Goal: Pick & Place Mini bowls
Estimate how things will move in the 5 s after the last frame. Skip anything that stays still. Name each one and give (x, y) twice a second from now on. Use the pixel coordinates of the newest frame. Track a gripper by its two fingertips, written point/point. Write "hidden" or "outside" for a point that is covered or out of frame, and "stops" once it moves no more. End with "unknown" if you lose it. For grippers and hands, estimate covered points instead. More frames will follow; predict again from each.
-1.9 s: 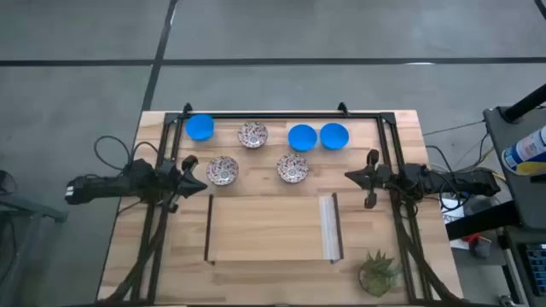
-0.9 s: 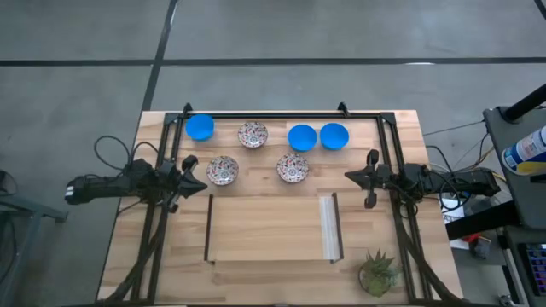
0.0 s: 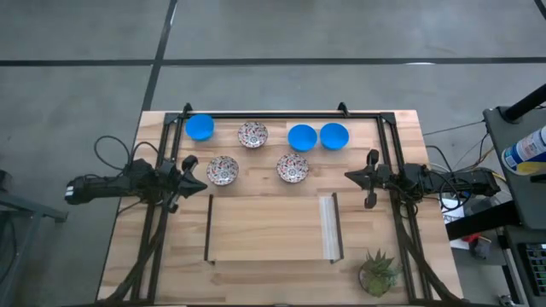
robot's left gripper: (207, 188)/(207, 188) (207, 188)/(207, 188) (207, 188)/(207, 188) (205, 186)/(205, 186) (203, 171)/(203, 171) (203, 167)/(203, 167) stops
robot's right gripper: (344, 175)/(344, 175) (344, 175)/(344, 175) (344, 174)/(344, 174) (348, 162)/(348, 162) (346, 162)/(346, 162) (341, 165)/(341, 165) (336, 168)/(336, 168) (317, 168)/(324, 170) (307, 167)/(314, 168) (303, 169)/(311, 168) (303, 167)/(306, 166)

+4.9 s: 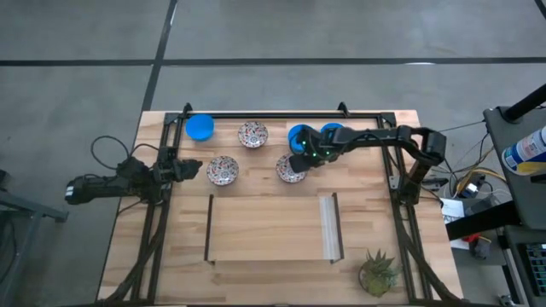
floral patterned mini bowl: (292, 168) (292, 169) (292, 167) (300, 188) (312, 216) (315, 221) (315, 224) stops
robot's right gripper: (301, 167)/(305, 166) (305, 167)/(305, 167) (302, 156)/(302, 156) (308, 178)/(308, 178) (319, 207)/(319, 207) (323, 208)/(323, 208) (324, 212)/(324, 212) (323, 213)/(323, 213) (322, 212)/(322, 212) (319, 214)/(321, 209) (320, 212)/(322, 206)

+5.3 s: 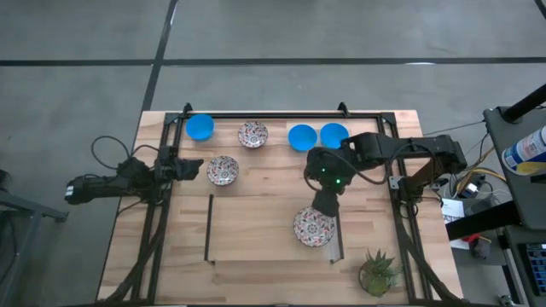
floral patterned mini bowl: (223, 171) (223, 171) (223, 171) (223, 171) (223, 171) (223, 171) (223, 171) (223, 171) (225, 171) (231, 161) (237, 138)
robot's left gripper: (204, 163)/(204, 163) (210, 163)/(207, 162) (211, 156)/(209, 155) (202, 154)/(207, 154) (203, 163)/(210, 163) (198, 160)/(206, 161) (205, 160)/(212, 161) (205, 165)/(213, 167) (212, 168)/(215, 168) (220, 159)/(220, 160) (223, 129)/(223, 129)
robot's right gripper: (316, 207)/(319, 200) (311, 195)/(314, 189) (305, 189)/(308, 183) (299, 184)/(301, 178) (297, 182)/(299, 176) (295, 181)/(297, 175) (294, 181)/(296, 175) (294, 180)/(296, 175) (294, 180)/(296, 175) (293, 174)/(296, 169) (287, 154)/(292, 149)

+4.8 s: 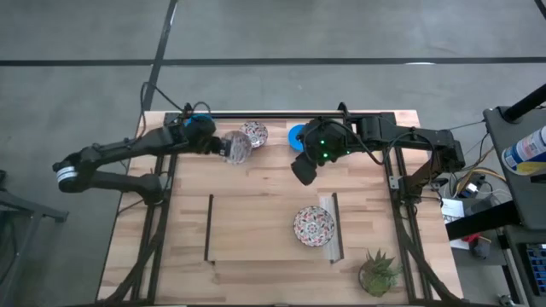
floral patterned mini bowl: (235, 148) (240, 123) (239, 102) (240, 86) (246, 88) (249, 89) (252, 88) (254, 84) (260, 76) (274, 96) (288, 116)
robot's left gripper: (223, 142)/(223, 142) (227, 117)/(227, 117) (229, 92)/(229, 92) (222, 74)/(222, 74) (230, 77)/(230, 77) (234, 78)/(234, 78) (236, 82)/(236, 83) (238, 82)/(244, 89) (235, 87)/(239, 95) (242, 104)/(243, 113) (244, 115)/(242, 124)
robot's right gripper: (292, 165)/(296, 160) (277, 138)/(286, 129) (271, 105)/(280, 96) (262, 99)/(272, 91) (260, 92)/(270, 85) (261, 88)/(271, 82) (264, 86)/(267, 84) (264, 77)/(264, 77) (273, 66)/(273, 66) (283, 76)/(283, 76) (293, 111)/(294, 111)

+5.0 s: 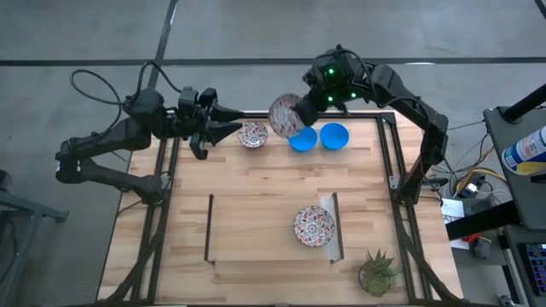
floral patterned mini bowl: (288, 116) (303, 154) (312, 191) (317, 215) (318, 223) (316, 224) (314, 225) stops
robot's right gripper: (293, 111)/(294, 111) (306, 152)/(306, 151) (316, 188)/(316, 188) (323, 210)/(324, 210) (324, 208)/(325, 208) (323, 212)/(323, 212) (319, 214)/(319, 214) (318, 216)/(318, 215) (318, 217)/(319, 215) (316, 219)/(319, 212) (318, 217)/(320, 210)

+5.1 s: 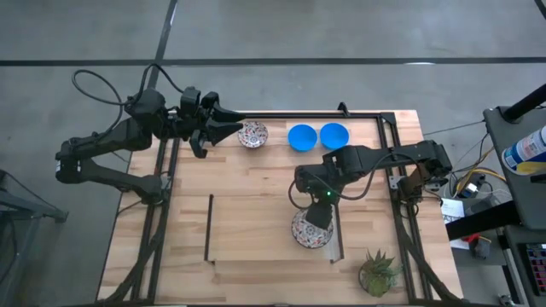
robot's left gripper: (245, 116)/(243, 124) (248, 118)/(248, 124) (245, 116)/(250, 119) (239, 118)/(245, 120) (235, 125)/(242, 127) (235, 132)/(242, 134) (235, 137)/(242, 138) (237, 137)/(242, 138) (241, 138)/(242, 138) (243, 131)/(243, 131) (244, 123)/(244, 123)
robot's right gripper: (318, 217)/(321, 210) (318, 207)/(321, 201) (307, 197)/(310, 191) (303, 196)/(306, 190) (301, 195)/(304, 189) (301, 194)/(304, 189) (301, 194)/(304, 188) (301, 194)/(304, 188) (301, 194)/(304, 188) (300, 186)/(303, 181) (299, 176)/(302, 171)

